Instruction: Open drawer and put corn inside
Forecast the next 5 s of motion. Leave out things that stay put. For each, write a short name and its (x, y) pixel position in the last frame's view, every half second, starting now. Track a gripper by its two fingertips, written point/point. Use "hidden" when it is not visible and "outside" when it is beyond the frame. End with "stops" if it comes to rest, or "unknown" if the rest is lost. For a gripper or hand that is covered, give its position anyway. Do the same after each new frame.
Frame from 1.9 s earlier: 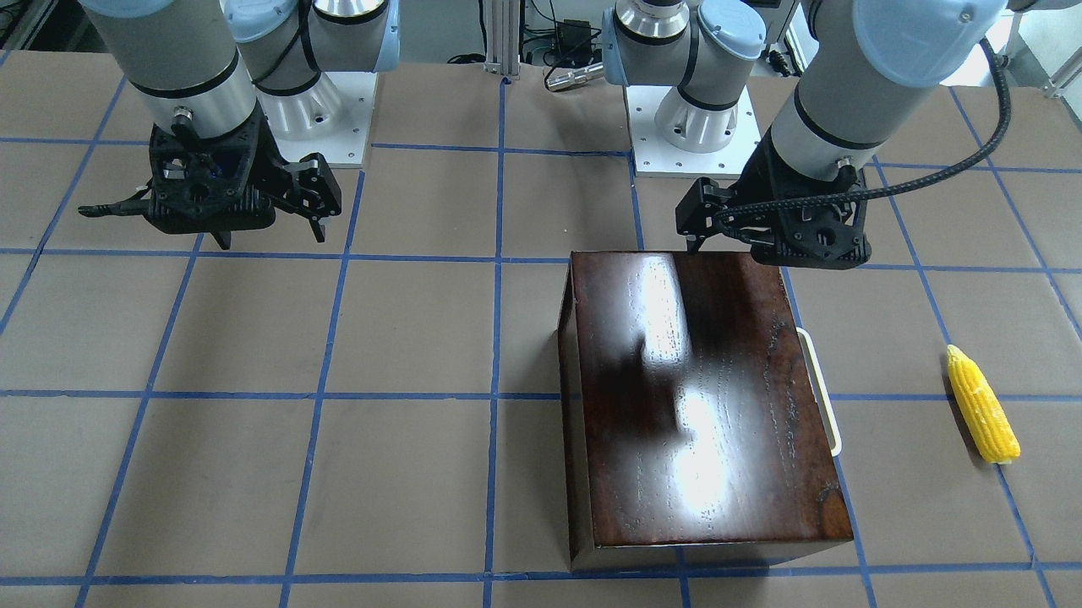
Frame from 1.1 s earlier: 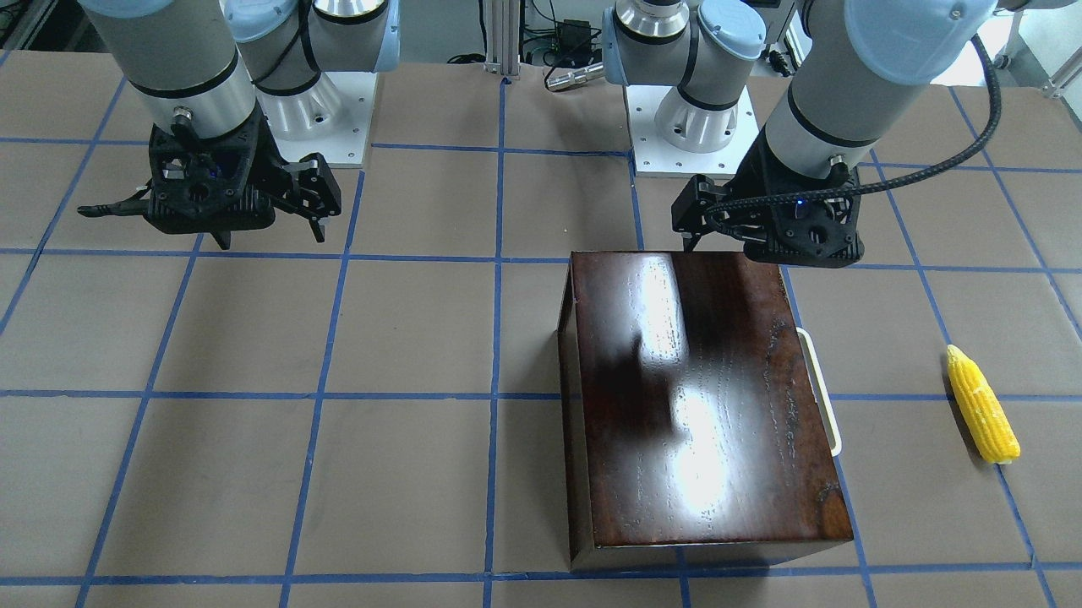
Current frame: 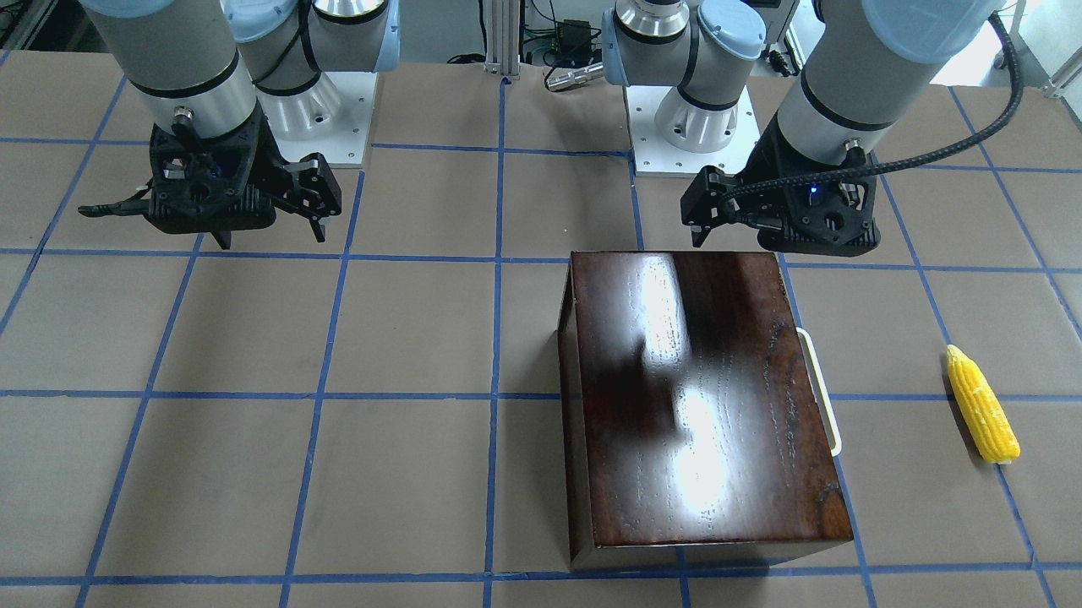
robot's left gripper: (777, 248)/(698, 243) (833, 255)/(756, 256) (920, 269)/(845, 274) (954, 304)/(883, 302) (950, 346)/(890, 335) (910, 378)/(856, 366) (894, 388)/(844, 379) (879, 397)/(831, 389) (868, 401)/(821, 393) (861, 409)/(813, 399) (856, 411)/(809, 402)

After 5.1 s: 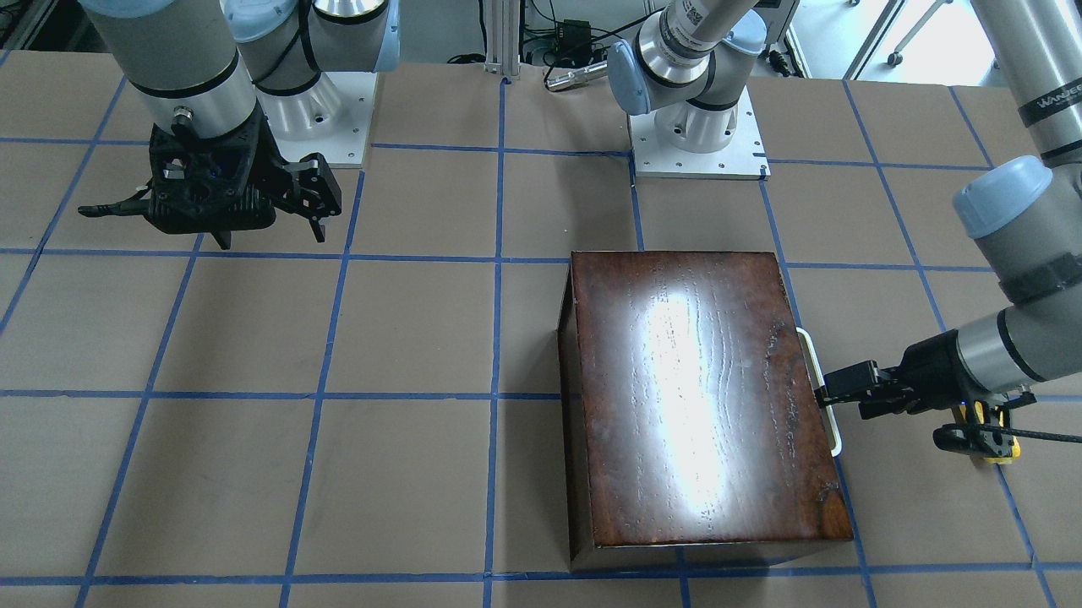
wooden drawer with white handle: (703, 404) (706, 404) (709, 404) (716, 404) (723, 404) (729, 404) (741, 404) (754, 404) (770, 404) (786, 404) (797, 404)
robot's left gripper: (855, 411)/(808, 402) (847, 409)/(801, 399) (854, 413)/(807, 403) (861, 414)/(813, 403) (868, 414)/(820, 403) (878, 417)/(828, 406) (890, 418)/(841, 407) (912, 419)/(862, 408) (930, 419)/(880, 408) (943, 418)/(894, 408) (949, 418)/(899, 407)

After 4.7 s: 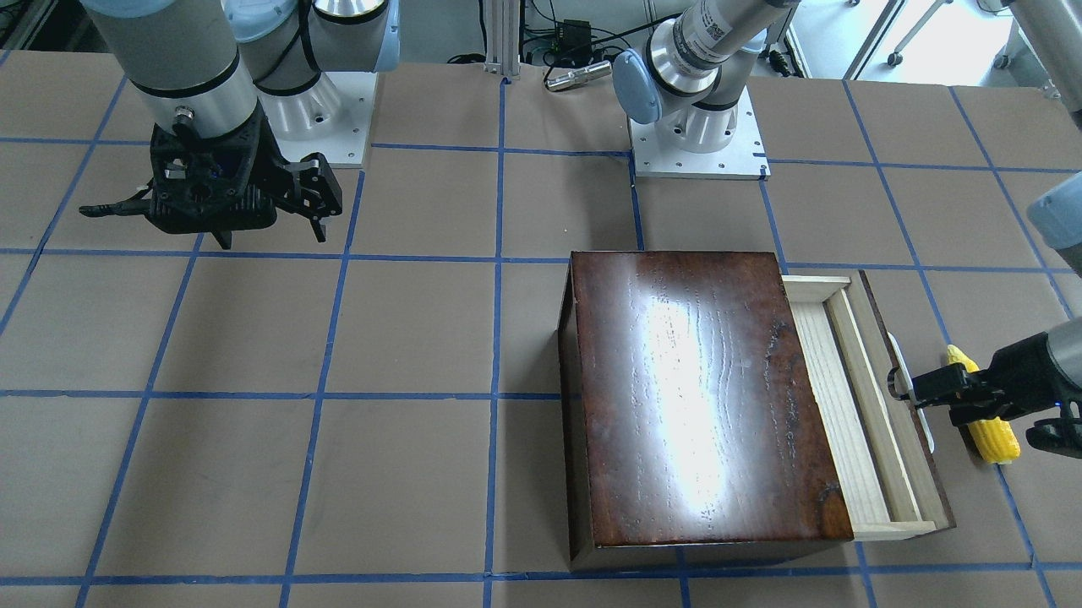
yellow corn cob: (982, 405) (982, 405) (982, 405) (982, 405) (982, 405) (982, 405) (982, 405) (984, 405) (986, 405) (989, 408) (1005, 411)
robot's left gripper: (946, 419)/(896, 408) (955, 417)/(905, 407) (967, 410)/(917, 399) (1039, 382)/(983, 376) outside/(1031, 377) (1057, 390)/(1003, 392) (1023, 401)/(974, 404) (1012, 407)/(963, 411) (1013, 413)/(962, 418) (992, 421)/(965, 422) (1001, 426)/(984, 426)

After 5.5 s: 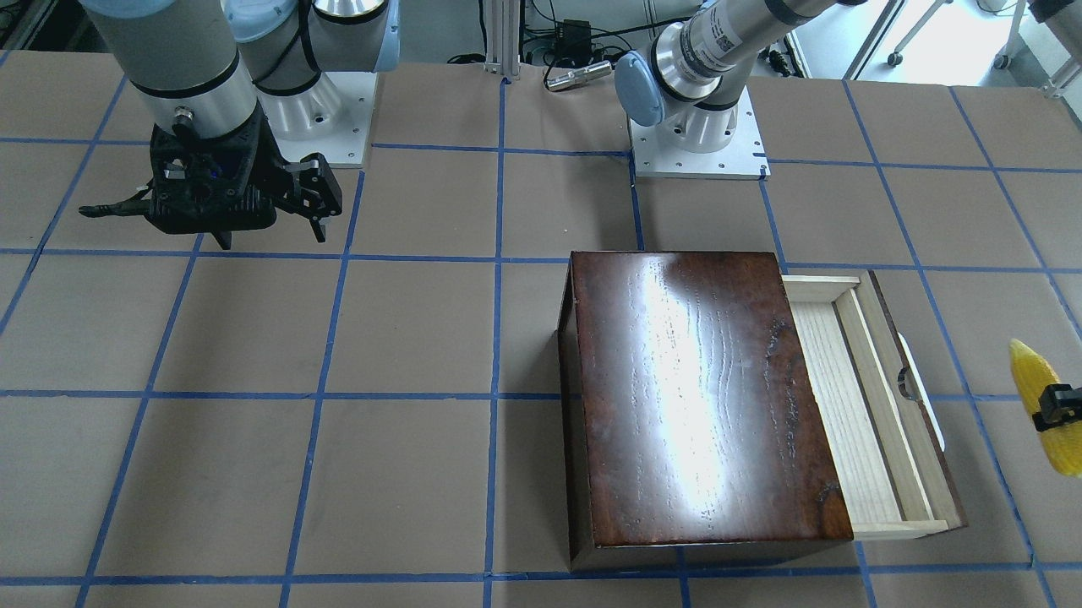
yellow corn cob: (1048, 409) (1059, 393) (1009, 390) (920, 388) (877, 391) (867, 398) (861, 406) (856, 410) stops
robot's left gripper: (1053, 426)/(1033, 425) (1075, 413)/(1052, 410) (985, 408)/(961, 405) (907, 403)/(885, 402) (871, 410)/(851, 408) (867, 412)/(849, 411) (862, 424)/(844, 423) (862, 424)/(825, 422) (877, 422)/(820, 418) (898, 408)/(831, 403) (909, 374)/(832, 365)

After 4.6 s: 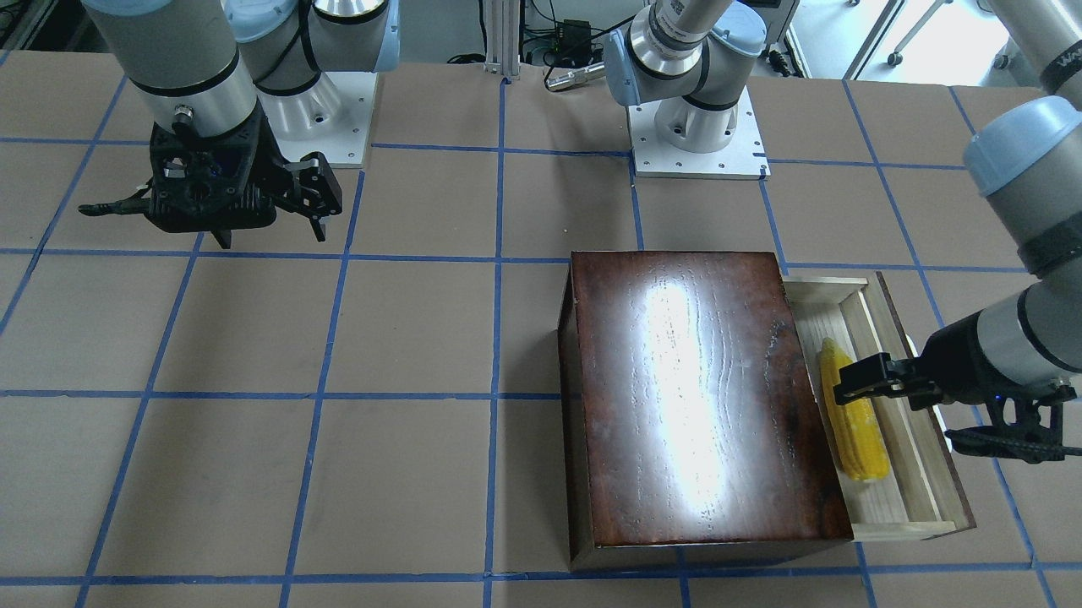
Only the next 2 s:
robot's left gripper: (902, 404)/(835, 399) (903, 369)/(825, 359) (833, 338)/(751, 327) (794, 304)/(713, 296) (779, 278)/(699, 270)

